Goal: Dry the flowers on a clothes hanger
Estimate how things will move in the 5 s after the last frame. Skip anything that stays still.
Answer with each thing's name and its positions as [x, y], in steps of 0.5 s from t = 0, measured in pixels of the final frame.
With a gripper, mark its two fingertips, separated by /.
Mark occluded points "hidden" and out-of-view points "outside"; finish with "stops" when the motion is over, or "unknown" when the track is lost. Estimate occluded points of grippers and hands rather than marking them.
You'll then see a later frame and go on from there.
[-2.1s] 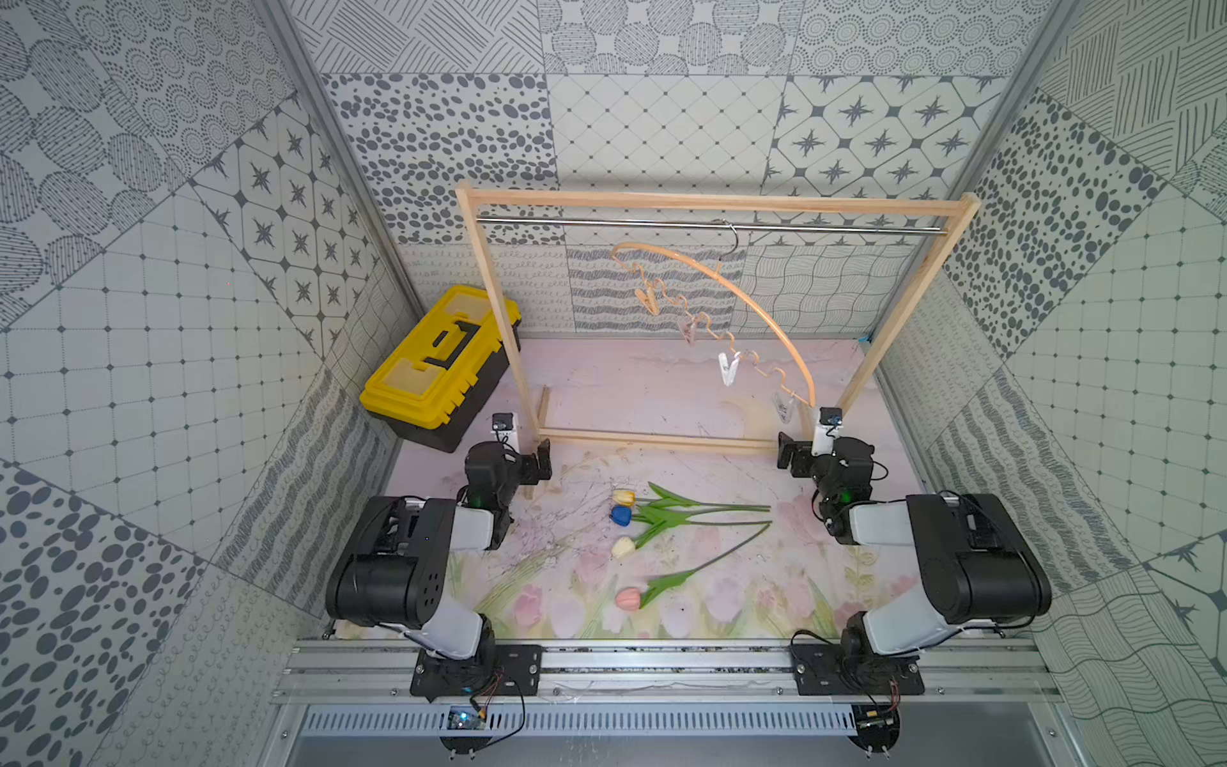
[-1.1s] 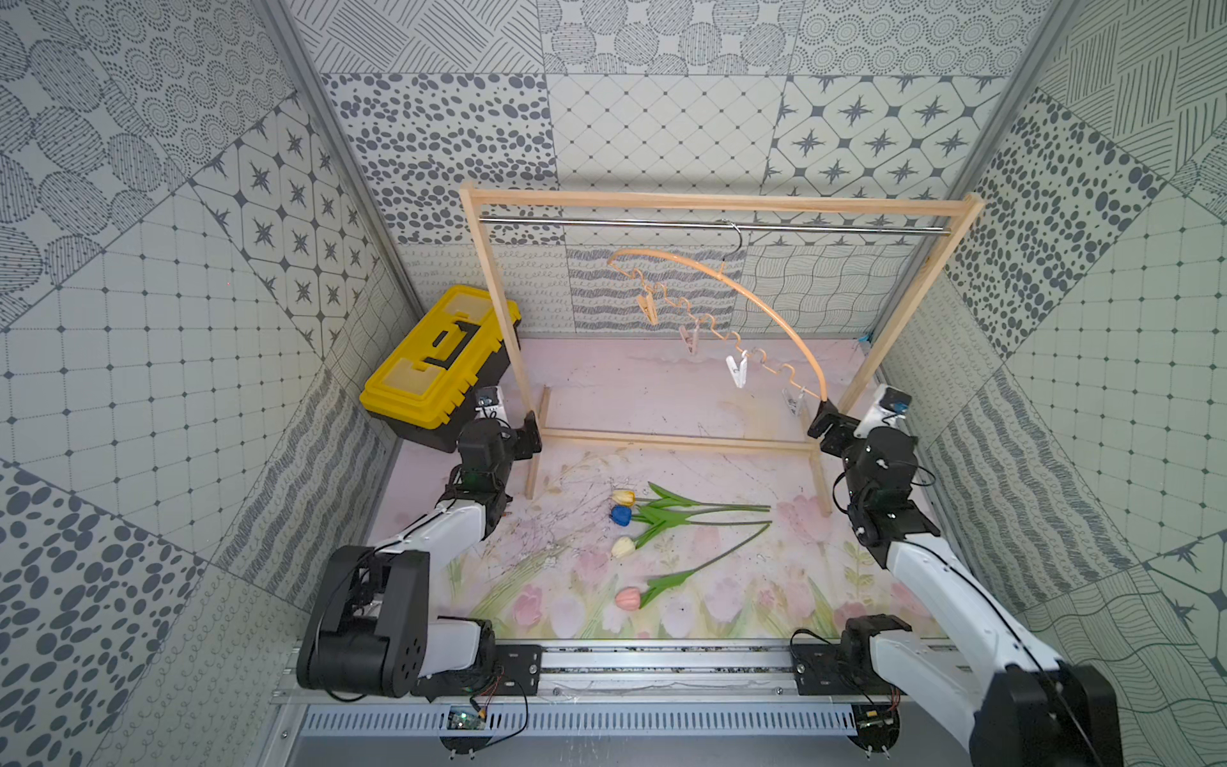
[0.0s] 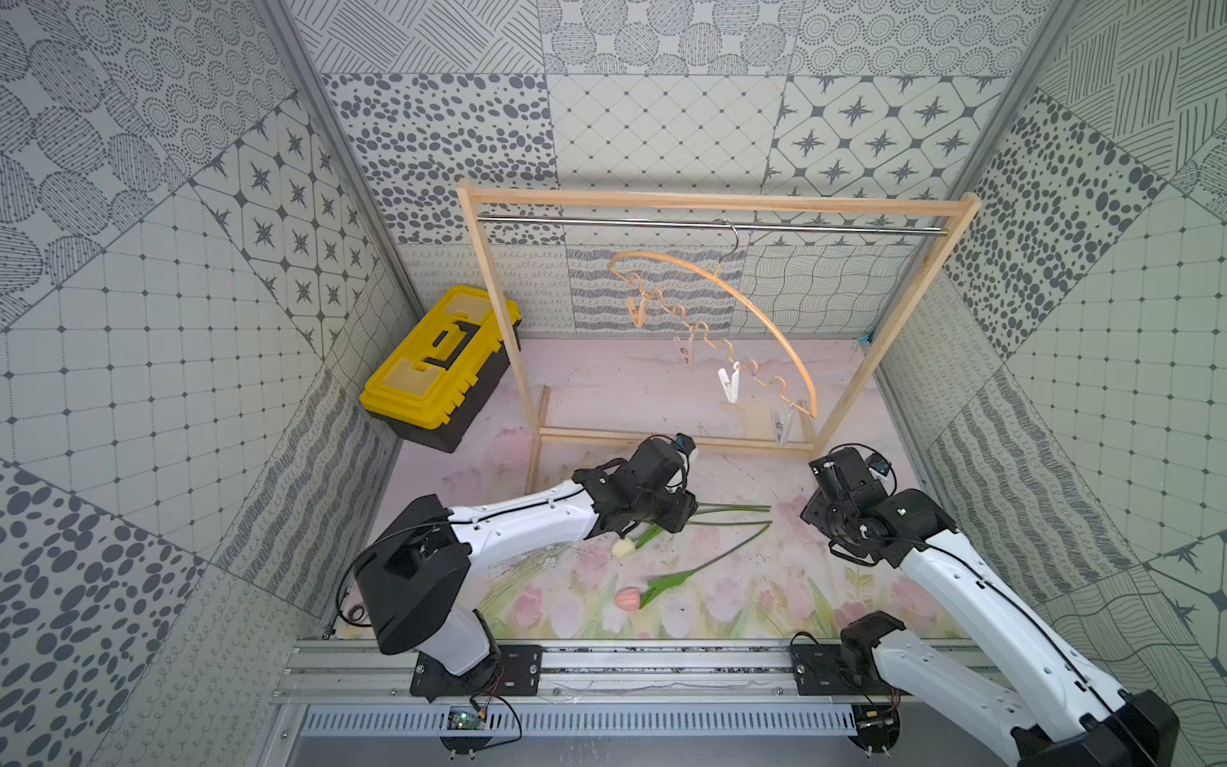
robot's left gripper: [675, 496]/[695, 508] [714, 508]/[723, 519] [711, 516]/[715, 524] [711, 495]/[718, 508] [713, 495]/[719, 506] [716, 507]/[719, 512] [721, 490]/[722, 492] [688, 490]/[690, 490] [691, 493]/[692, 492] [699, 478]/[700, 477] [701, 478]/[702, 477]
robot's right gripper: [815, 506]/[844, 527] [805, 506]/[832, 525] [801, 506]/[827, 524] [798, 503]/[824, 521] [797, 505]/[822, 522] [796, 505]/[821, 522] [791, 500]/[815, 515] [750, 497]/[770, 503] [685, 514]/[699, 510] [682, 508]/[694, 507] [686, 505]/[687, 505]

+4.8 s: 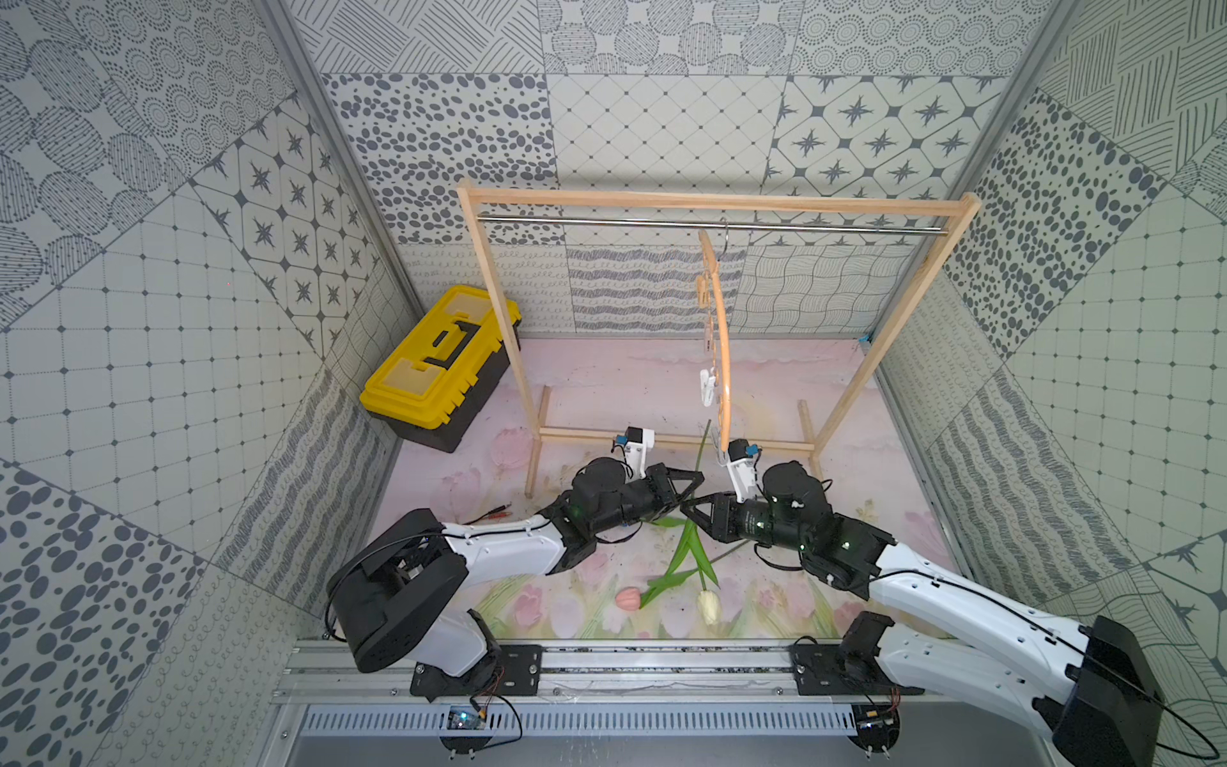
white tulip: [698, 535] [702, 533] [704, 536] [704, 538] [702, 539] [702, 537] [725, 504] [757, 425] [763, 370] [756, 356] [748, 353]
robot's left gripper: [702, 479]/[703, 478] [702, 472]/[708, 467] [706, 466]/[706, 466] [703, 471]/[704, 470] [701, 472]/[702, 472] [700, 469]/[700, 468] [684, 466]/[694, 460] [637, 492]/[652, 488] [606, 457]/[627, 450] [611, 412]/[632, 406] [656, 346]/[680, 342]
robot's right gripper: [683, 504]/[689, 504] [687, 507]/[689, 507] [693, 498]/[703, 498] [693, 496]/[698, 496] [689, 500]/[691, 500] [686, 501]/[688, 501] [706, 486]/[708, 487] [757, 388]/[760, 389] [760, 331]/[762, 332] [747, 332]/[749, 333] [733, 320]/[734, 320]

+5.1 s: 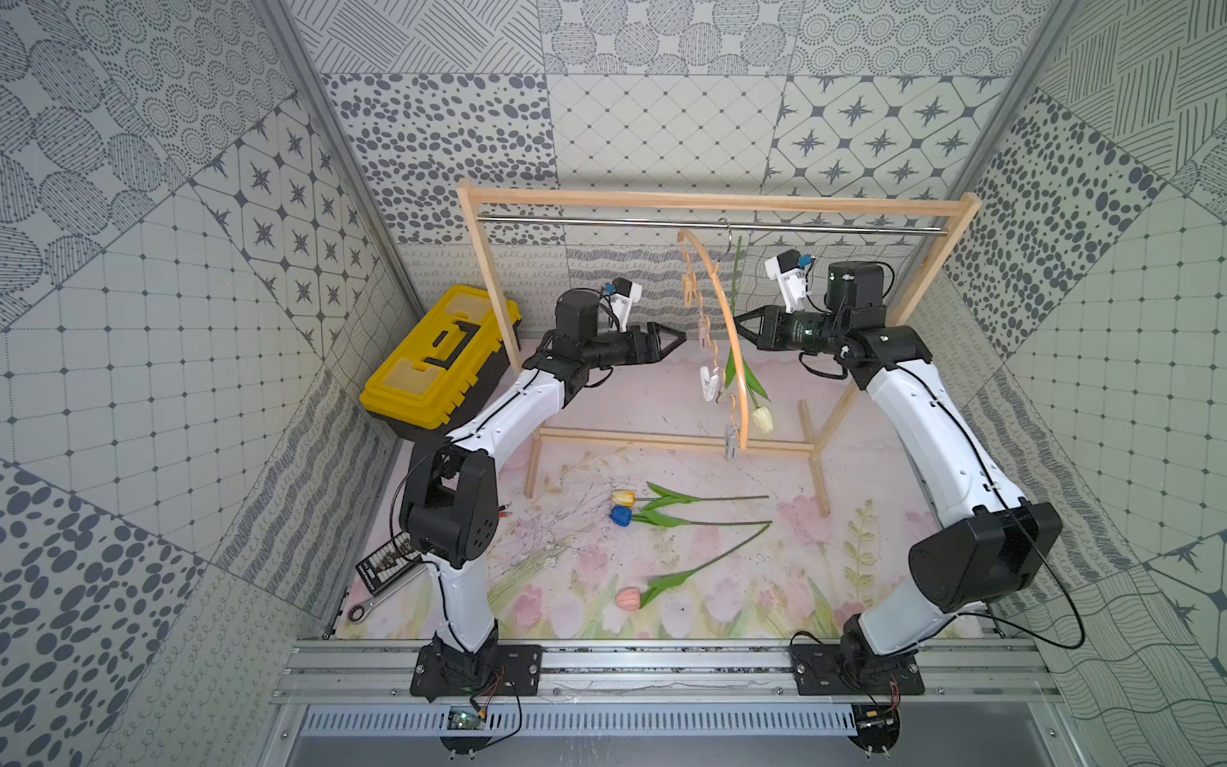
white tulip: [746, 353] [730, 360] [730, 362] [729, 364] [722, 360] [716, 355] [711, 352] [707, 351] [713, 360] [714, 377] [693, 384]
robot's left gripper: [661, 341]/[685, 338] [670, 316]/[696, 321] [661, 315]/[685, 326] [650, 316]/[671, 326] [650, 309]/[677, 322] [659, 299]/[685, 312] [665, 290]/[690, 304] [668, 289]/[685, 299] [671, 288]/[680, 294] [672, 307]/[678, 310] [678, 313]/[684, 314]
robot's right gripper: [730, 323]/[732, 323] [717, 332]/[718, 332] [715, 335]/[717, 335] [713, 337]/[714, 337] [711, 339]/[713, 339] [698, 328]/[699, 327] [688, 334]/[690, 333] [687, 335]/[689, 335] [687, 336]/[688, 335] [709, 349]/[711, 349] [681, 356]/[682, 357]

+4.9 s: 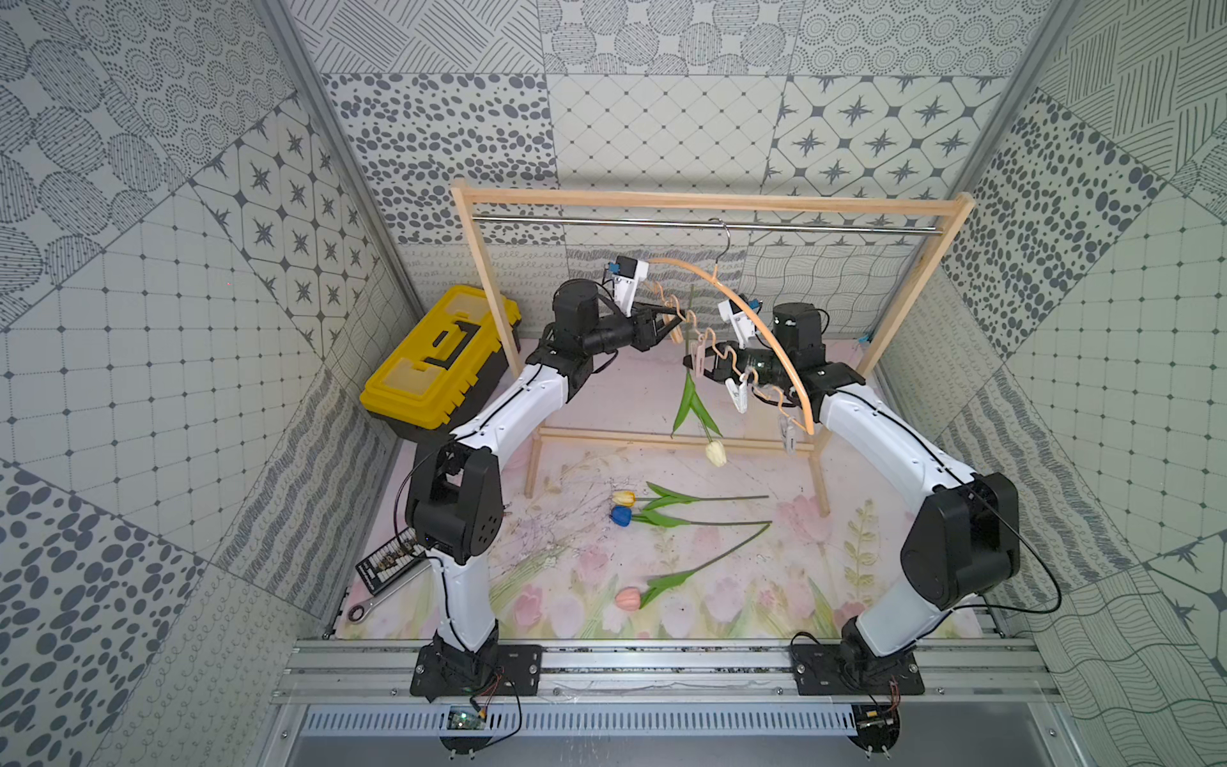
white tulip: [694, 385] [690, 380] [689, 380] [690, 380] [693, 381] [692, 383] [689, 385] [688, 384] [688, 385] [675, 359] [703, 332]
robot's left gripper: [677, 313]/[684, 315] [678, 312]/[684, 314] [677, 311]/[683, 313] [677, 313]/[683, 314] [677, 313]/[683, 315] [678, 314]/[684, 316] [678, 316]/[684, 318] [678, 316]/[684, 317] [676, 316]/[686, 319] [663, 323]/[682, 327] [629, 379]/[651, 382]
robot's right gripper: [685, 361]/[686, 361] [682, 351]/[683, 352] [680, 356]/[682, 356] [679, 351]/[681, 351] [685, 354]/[686, 354] [679, 357]/[680, 358] [678, 359]/[679, 359] [675, 359]/[677, 359] [675, 359]/[676, 360] [678, 364]/[685, 366] [764, 414]/[783, 421]

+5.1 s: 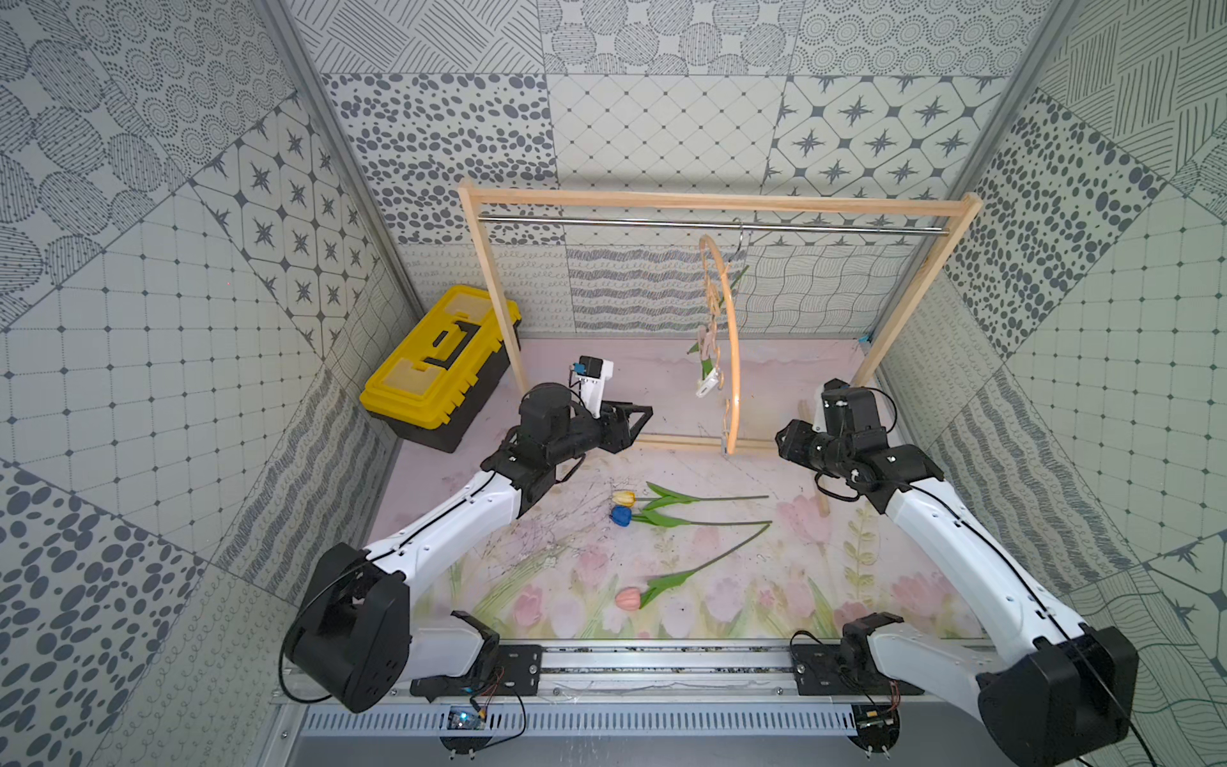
white tulip: [715, 328] [730, 360] [759, 359] [770, 373] [755, 359] [729, 338] [721, 334] [703, 343] [688, 329] [669, 349] [673, 336]
pink tulip: [686, 571] [686, 571] [686, 571] [687, 570] [691, 566] [705, 545] [722, 534] [727, 525] stops
peach clothes hanger with clips: [723, 337] [709, 337] [709, 329] [703, 332] [707, 336] [714, 339] [726, 342] [733, 344] [741, 336] stops
robot's left gripper: [633, 406]/[651, 411] [714, 538]/[723, 549] [724, 560]/[730, 572] [710, 554]/[714, 563] [713, 557]/[713, 558] [731, 516]/[732, 516] [735, 495]/[736, 495] [735, 478]/[735, 478] stops
robot's right gripper: [778, 436]/[798, 444] [789, 472]/[810, 481] [788, 477]/[808, 487] [786, 478]/[805, 488] [790, 478]/[809, 488] [775, 471]/[789, 476] [747, 497]/[753, 496] [738, 500]/[741, 500] [733, 495]/[736, 495] [737, 496]/[740, 496] [727, 500]/[728, 500]

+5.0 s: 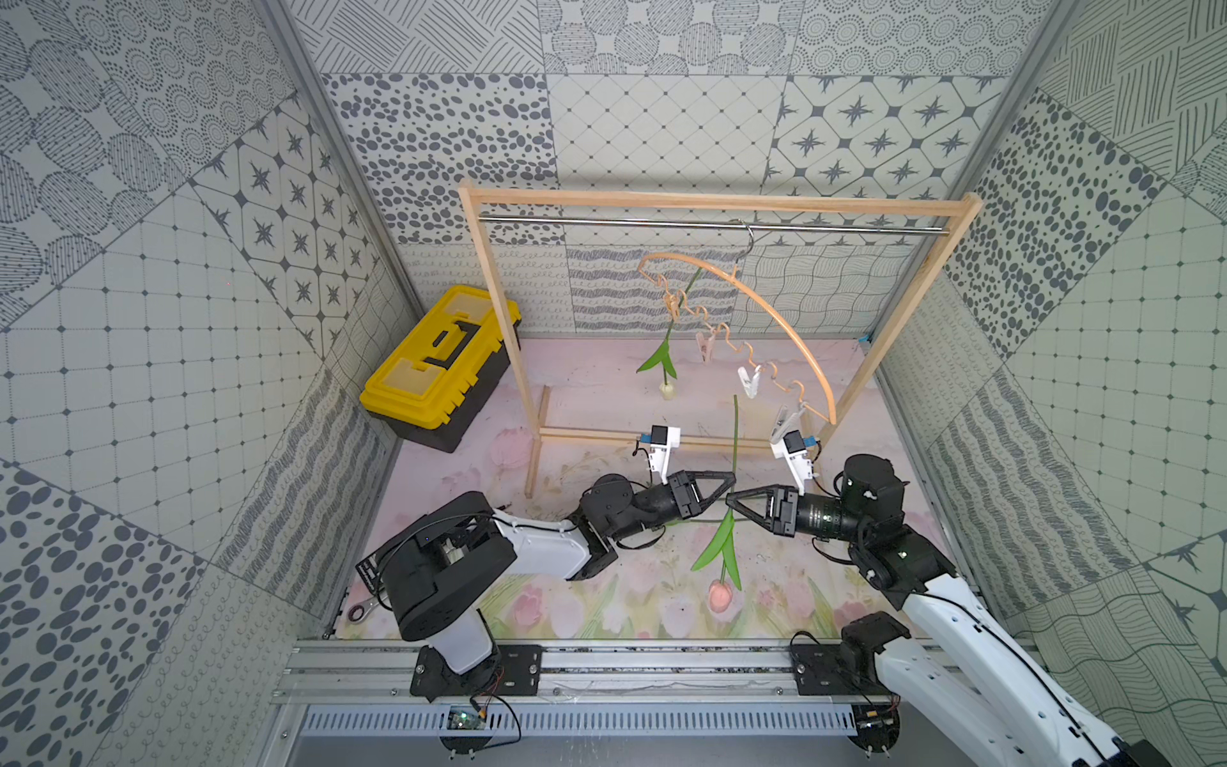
white tulip: [673, 336] [671, 351] [685, 344] [693, 343] [711, 339] [723, 345] [729, 343] [707, 359] [692, 347] [675, 351] [698, 341]
pink tulip: [727, 523] [727, 523] [734, 520] [741, 509] [741, 450] [740, 395] [735, 384] [731, 388] stops
peach clothes hanger with clips: [748, 334] [744, 337] [740, 340] [735, 344] [726, 343] [722, 343] [715, 342] [722, 352] [736, 343] [742, 343] [746, 347]
robot's left gripper: [734, 479]/[734, 479] [734, 479]/[735, 479] [733, 478]/[736, 477] [674, 428]/[691, 428] [691, 340]/[712, 350] [713, 336]/[728, 348] [719, 347]/[726, 355] stops
robot's right gripper: [727, 500]/[728, 500] [728, 494]/[730, 493] [731, 492]/[732, 491] [748, 488]/[749, 488] [743, 432]/[745, 433] [739, 372]/[741, 372] [733, 366]/[735, 366] [727, 368]/[729, 368] [722, 371]/[724, 371] stops

